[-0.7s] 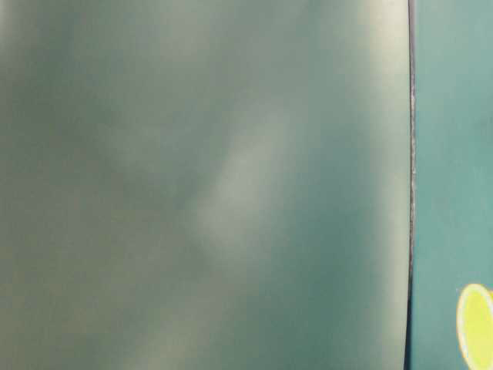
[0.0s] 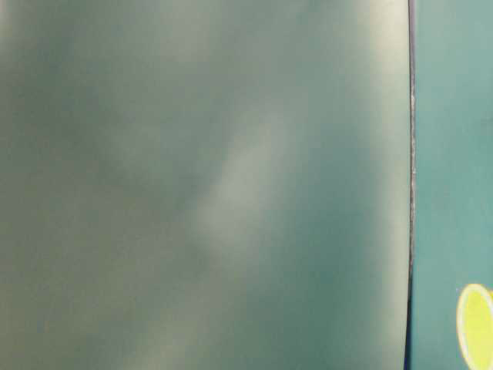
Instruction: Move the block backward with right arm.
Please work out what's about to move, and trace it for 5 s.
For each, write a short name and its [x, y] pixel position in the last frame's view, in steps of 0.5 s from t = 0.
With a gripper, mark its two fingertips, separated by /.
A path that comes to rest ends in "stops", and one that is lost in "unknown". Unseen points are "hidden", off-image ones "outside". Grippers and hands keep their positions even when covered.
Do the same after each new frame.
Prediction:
orange block: hidden hidden hidden hidden hidden hidden hidden [350, 56] [334, 77] [317, 97] [300, 98]
black robot gripper: outside outside [415, 45]/[396, 59] [484, 49]/[480, 61] [491, 51]/[491, 64] [458, 53]/[457, 66] [414, 55]/[410, 66] [370, 58]/[364, 66] [341, 82]/[337, 85] [321, 105]/[319, 98] [304, 108]/[302, 95]

